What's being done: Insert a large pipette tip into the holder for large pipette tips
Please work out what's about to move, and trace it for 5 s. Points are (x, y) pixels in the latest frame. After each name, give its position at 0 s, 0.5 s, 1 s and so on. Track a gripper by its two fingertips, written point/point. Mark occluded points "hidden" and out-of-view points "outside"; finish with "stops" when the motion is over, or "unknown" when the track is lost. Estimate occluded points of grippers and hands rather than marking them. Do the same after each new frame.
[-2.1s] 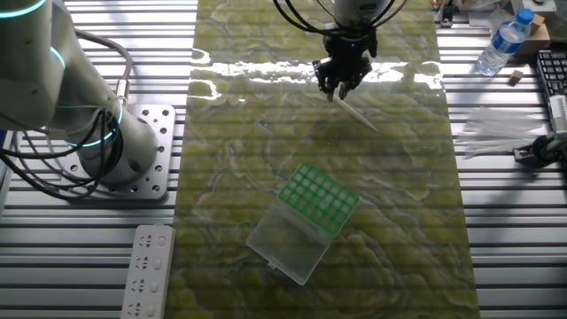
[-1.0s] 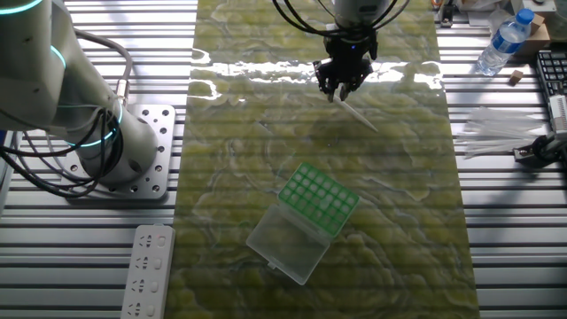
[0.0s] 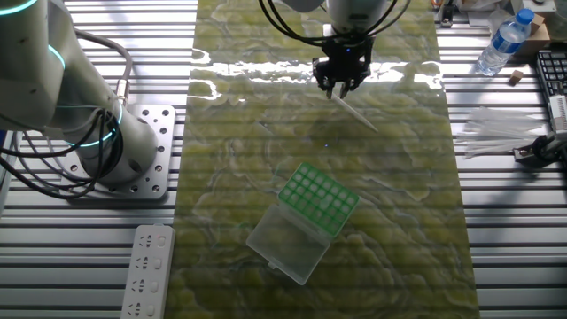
large translucent pipette tip: (353, 113) (353, 113) (353, 113) (353, 113) (354, 112) (354, 111) (356, 110) (359, 107) (366, 102) (371, 100) (375, 98)
gripper: (331, 95)/(340, 96) (331, 97)/(340, 95) (331, 98)/(332, 98) (329, 99)/(329, 99) (328, 97)/(328, 97) (328, 96)/(328, 96) (329, 95)/(329, 95) (335, 94)/(335, 94) (341, 91)/(341, 91) (347, 88)/(347, 88) (354, 85)/(354, 85)

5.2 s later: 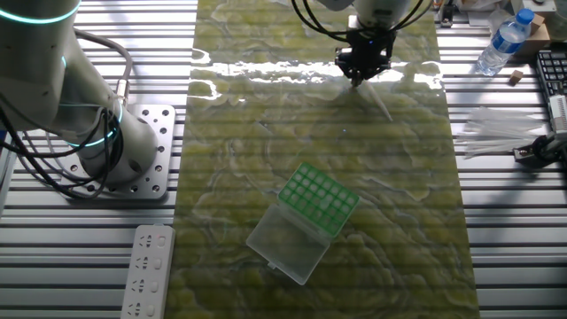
large translucent pipette tip: (377, 97) (379, 98) (375, 97) (373, 97) (373, 97) (372, 97) (371, 97) (370, 97) (370, 97) (368, 99) (364, 101)
gripper: (356, 84)/(356, 84) (364, 84)/(364, 84) (368, 79)/(368, 79) (360, 76)/(368, 75) (352, 74)/(360, 73) stops

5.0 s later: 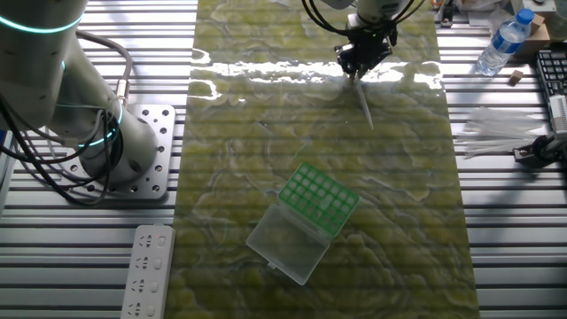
large translucent pipette tip: (364, 101) (362, 102) (359, 102) (355, 106) (346, 110) (341, 110) (339, 109) (338, 107) (337, 105) (337, 107) (336, 115)
gripper: (354, 77)/(357, 77) (355, 76)/(359, 76) (359, 78)/(363, 79) (363, 86)/(367, 87) (367, 93)/(370, 96) (366, 99)/(368, 103) (367, 104)/(368, 108) stops

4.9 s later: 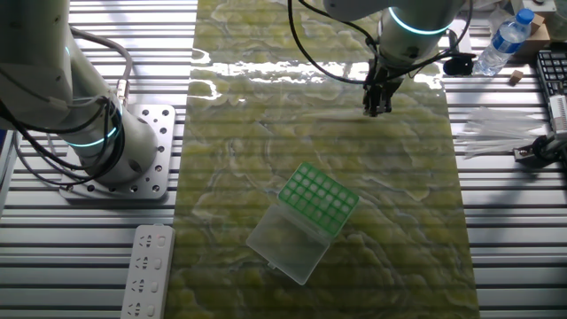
gripper: (367, 106)/(367, 110) (366, 106)/(367, 114) (364, 106)/(368, 113) (361, 107)/(368, 113) (358, 110)/(367, 111) (356, 108)/(364, 106) (356, 109)/(362, 105) (356, 112)/(361, 107) (356, 114)/(360, 109) stops

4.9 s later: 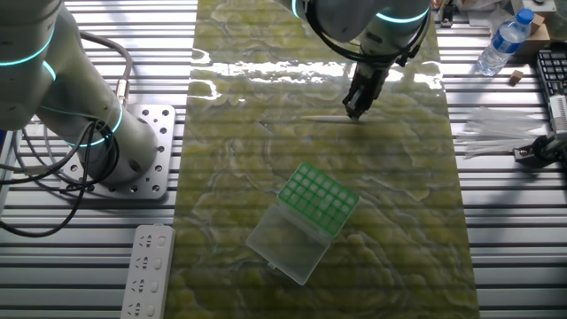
gripper: (355, 118)/(359, 112) (354, 119)/(358, 113) (354, 119)/(358, 113) (354, 120)/(358, 114) (354, 122)/(358, 116) (355, 123)/(359, 116) (354, 128)/(362, 115) stops

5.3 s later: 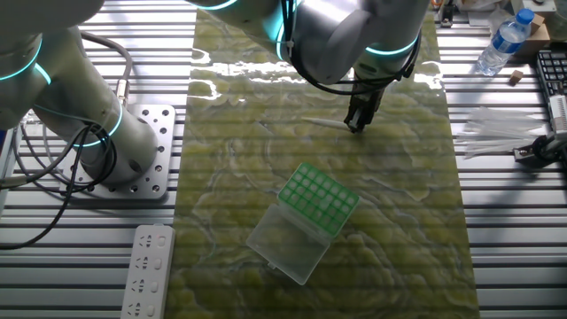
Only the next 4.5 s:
large translucent pipette tip: (334, 124) (334, 124) (338, 119) (344, 112) (349, 105) (361, 97) (376, 91) (389, 91) (397, 95) (391, 104)
gripper: (358, 129)/(361, 123) (358, 130)/(361, 123) (359, 128)/(361, 125) (366, 126)/(368, 122) (375, 116)/(377, 113) (380, 112)/(383, 109) (385, 113)/(389, 111) (386, 116)/(391, 116) (381, 124)/(387, 125) (374, 135)/(379, 137)

